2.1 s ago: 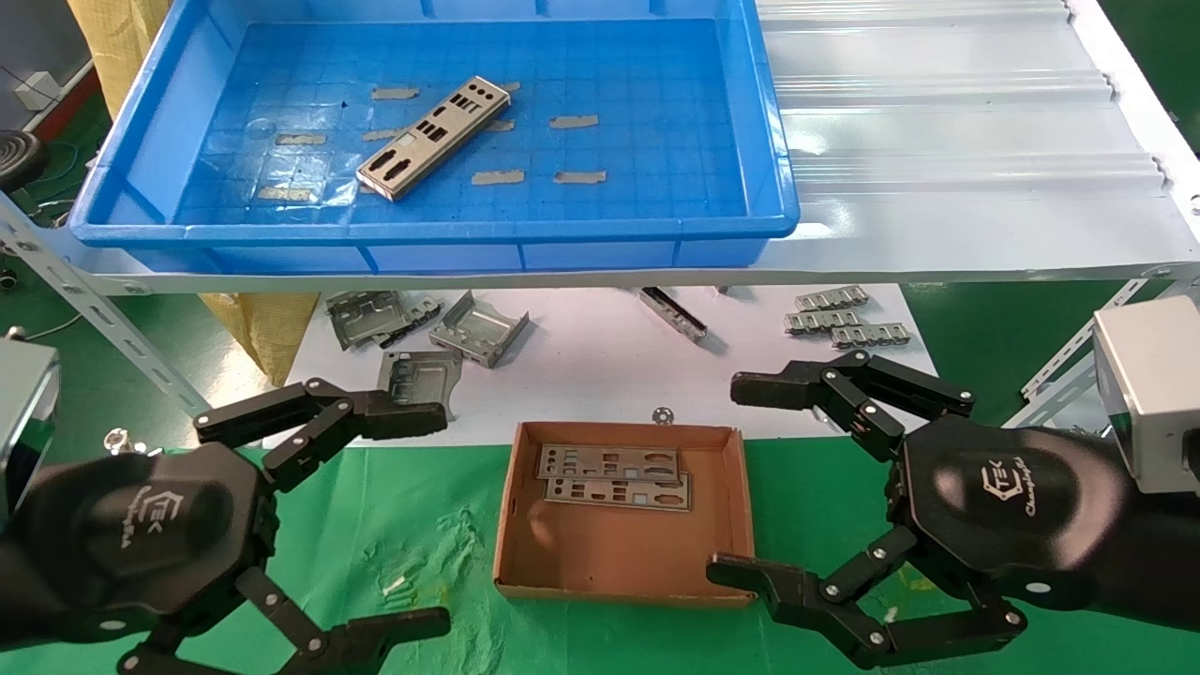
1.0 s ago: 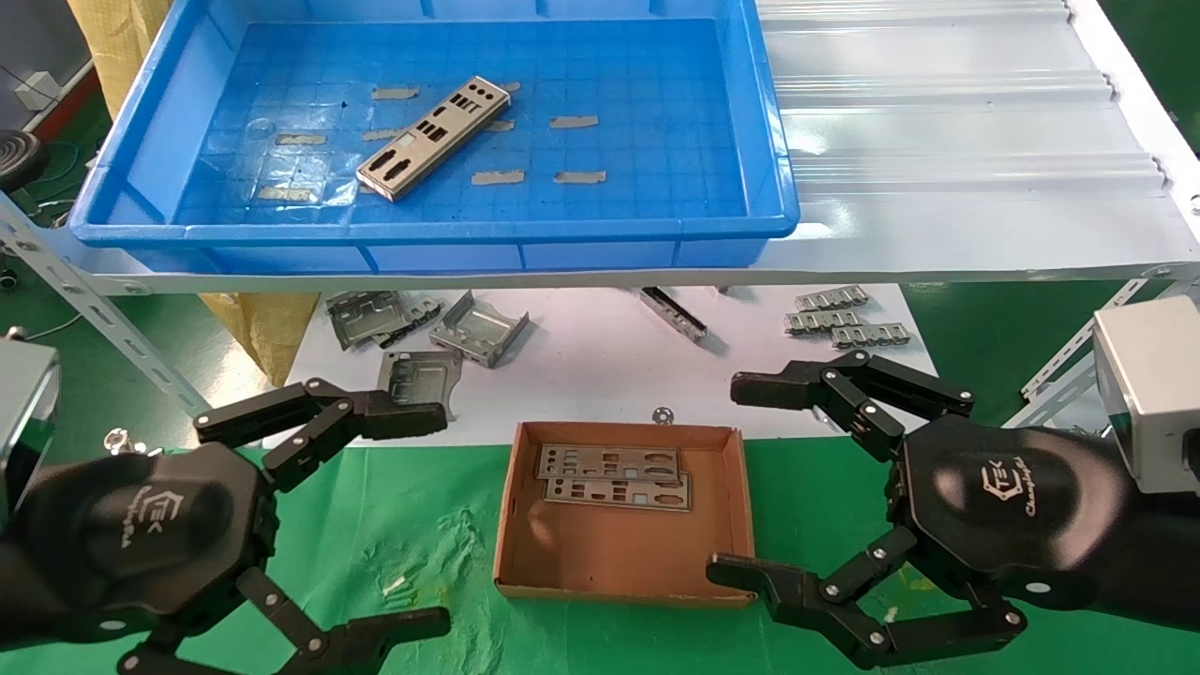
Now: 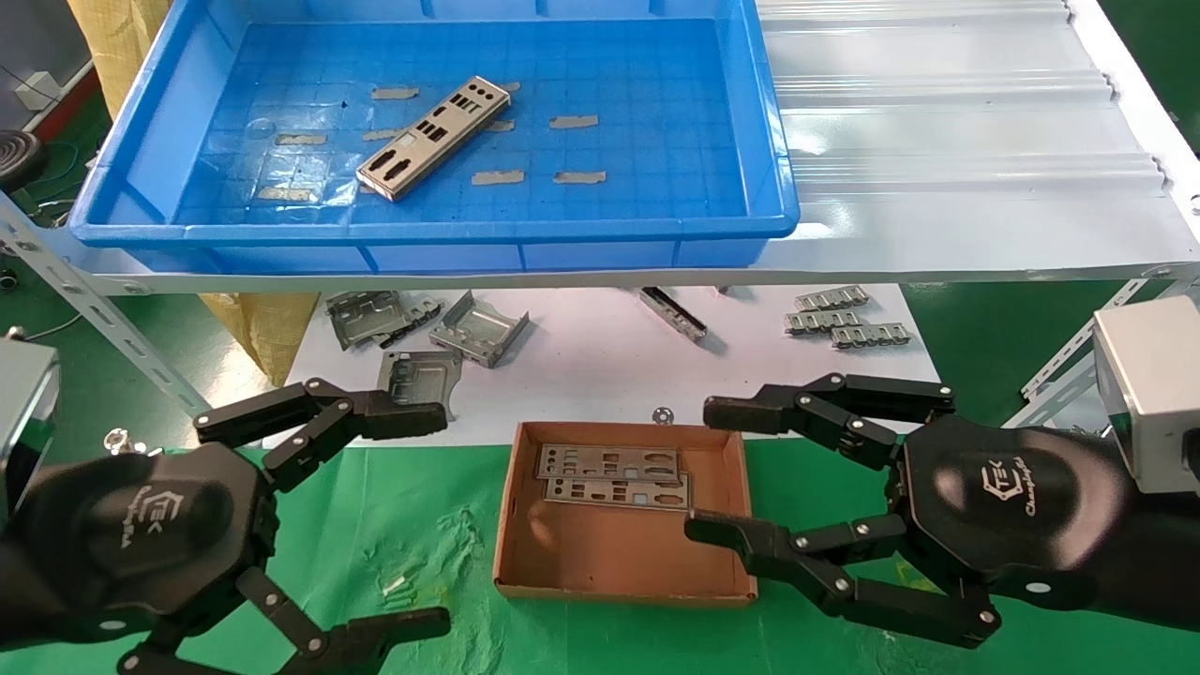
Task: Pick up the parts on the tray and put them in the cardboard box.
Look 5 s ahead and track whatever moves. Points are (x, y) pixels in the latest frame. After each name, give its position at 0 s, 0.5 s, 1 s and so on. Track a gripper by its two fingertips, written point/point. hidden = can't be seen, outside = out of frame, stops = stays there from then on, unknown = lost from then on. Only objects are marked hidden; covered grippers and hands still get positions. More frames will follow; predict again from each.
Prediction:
robot's left gripper: (421, 603)/(421, 440) (422, 599)/(421, 436) (461, 291)/(425, 182) (481, 114)/(429, 57) (481, 139)/(427, 91) (485, 153)/(434, 103) (483, 150)/(437, 105) (479, 135)/(449, 108) (480, 126)/(455, 103) (478, 104)/(457, 84) (480, 117)/(459, 97)
robot's right gripper: (766, 527)/(773, 427) (755, 493)/(758, 452) (754, 476)/(755, 467) stops

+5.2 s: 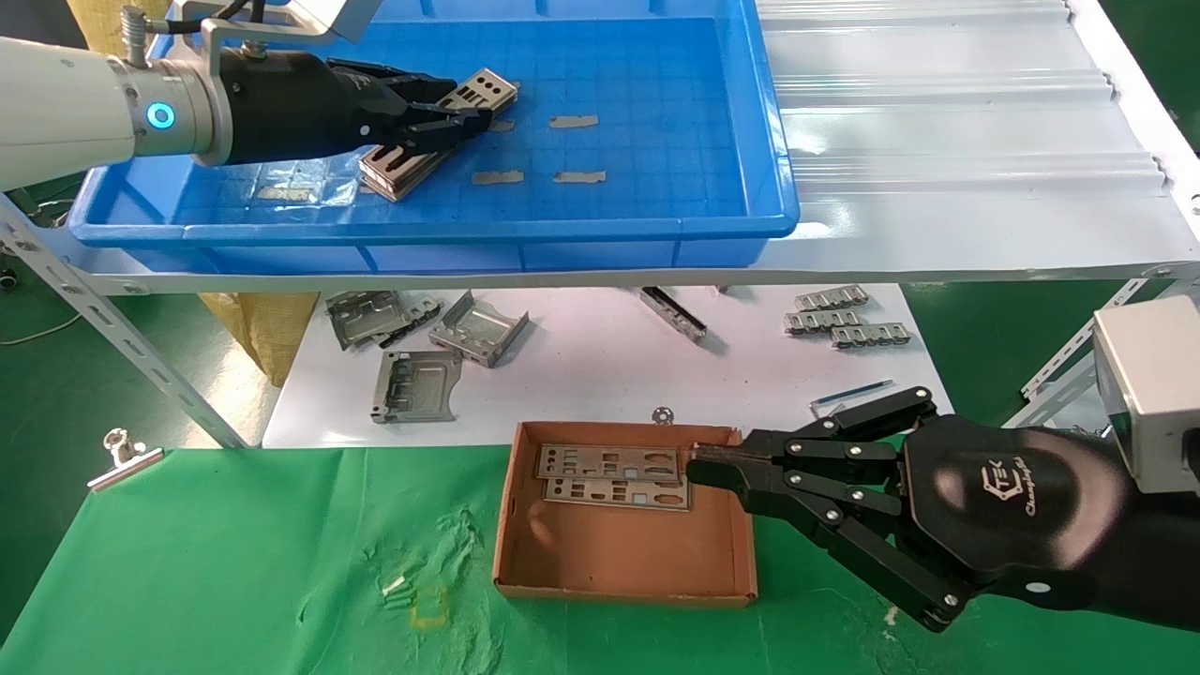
metal I/O shield plate: (439, 128) (439, 132) (439, 135) (439, 135) (447, 139) (456, 142) (461, 144) (461, 144) (461, 144) (461, 135) (460, 120)
metal I/O shield plate: (439, 133) (439, 136) (439, 139) (439, 139) (448, 142) (457, 146) stops
robot's left gripper: (483, 124)/(461, 105) (486, 125)/(459, 101) (491, 128)/(447, 89) (491, 134)/(449, 96) (488, 118)/(464, 96) (480, 108)/(474, 101) (483, 112)/(477, 104) (489, 131)/(468, 105) (492, 151)/(453, 105) stops

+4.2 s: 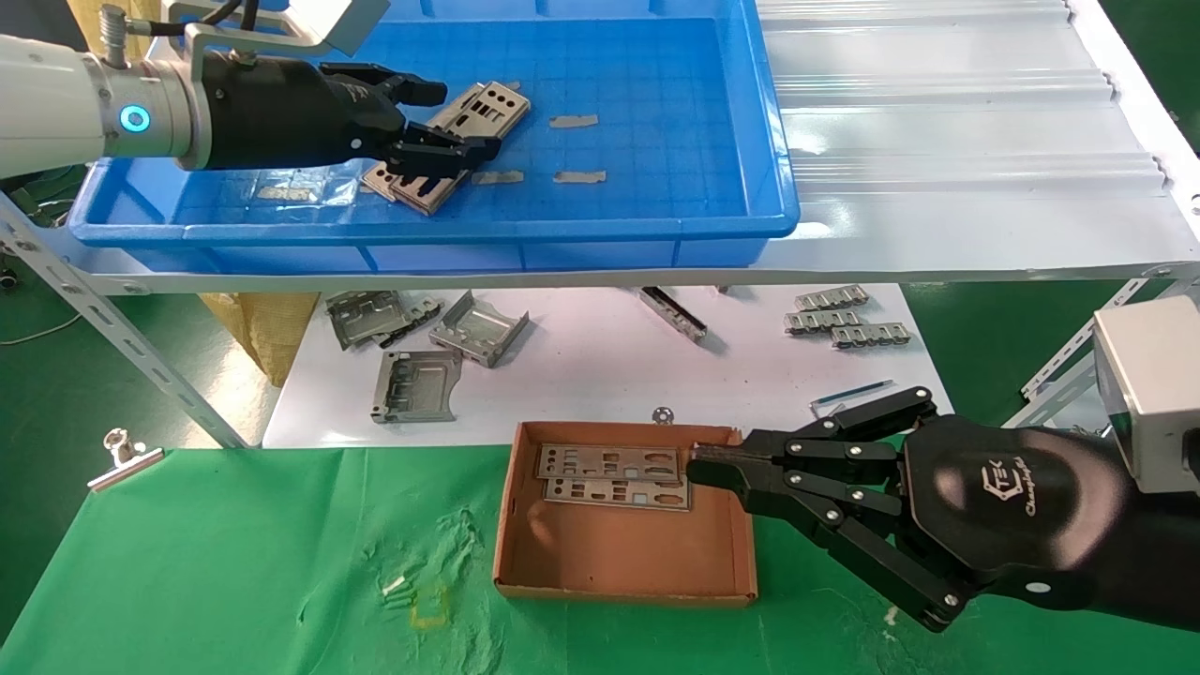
metal I/O shield plate: (461, 144) (461, 129) (460, 114) (459, 99) (456, 60) (532, 182) (559, 410) (612, 489) (621, 510) stops
robot's left gripper: (493, 154)/(453, 107) (494, 151)/(465, 117) (495, 139)/(475, 117) (494, 99)/(475, 77) (503, 72)/(485, 46) (554, 193)/(546, 159) (584, 419)/(584, 383) (631, 506)/(633, 474) (641, 517)/(645, 480) (663, 529)/(662, 464) (662, 531)/(654, 439)
robot's right gripper: (754, 475)/(755, 468) (754, 475)/(755, 468) (754, 475)/(755, 468) (754, 475)/(755, 468) (754, 475)/(755, 468) (754, 477)/(755, 466) (755, 496)/(760, 450) (767, 530)/(774, 425) (779, 551)/(787, 413) stops

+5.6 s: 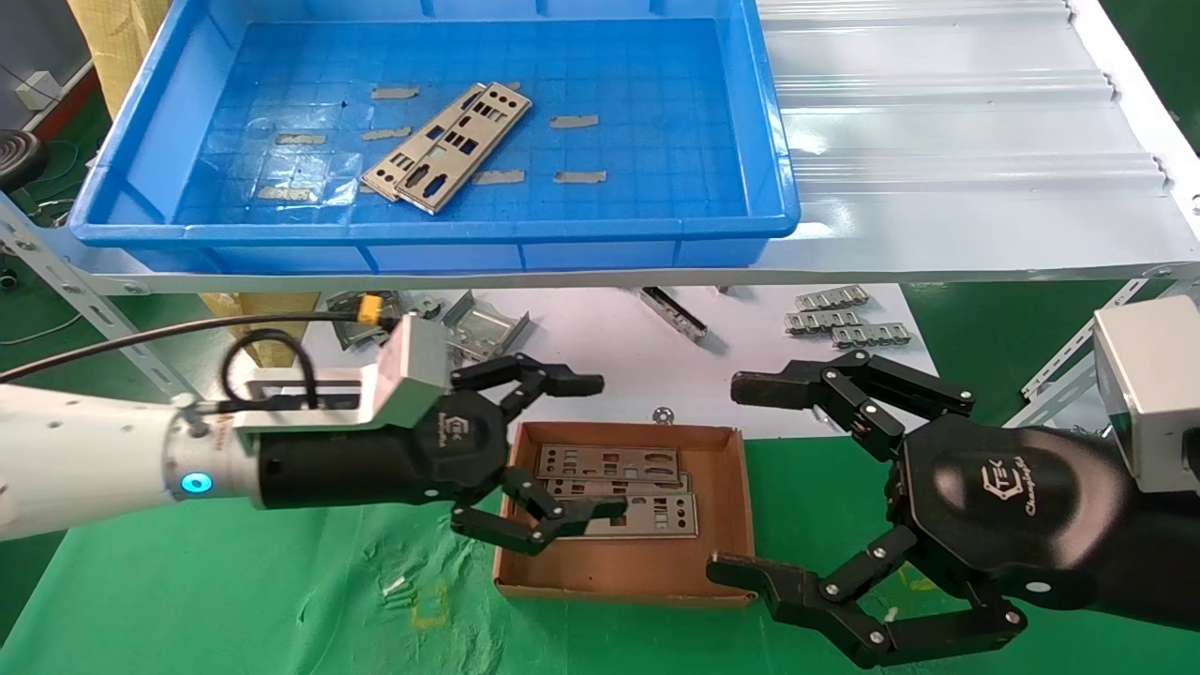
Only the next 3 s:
robot's left gripper: (612, 498)/(597, 399) (547, 487)/(530, 381) (475, 520)/(463, 392) (420, 608)/(420, 442) stops

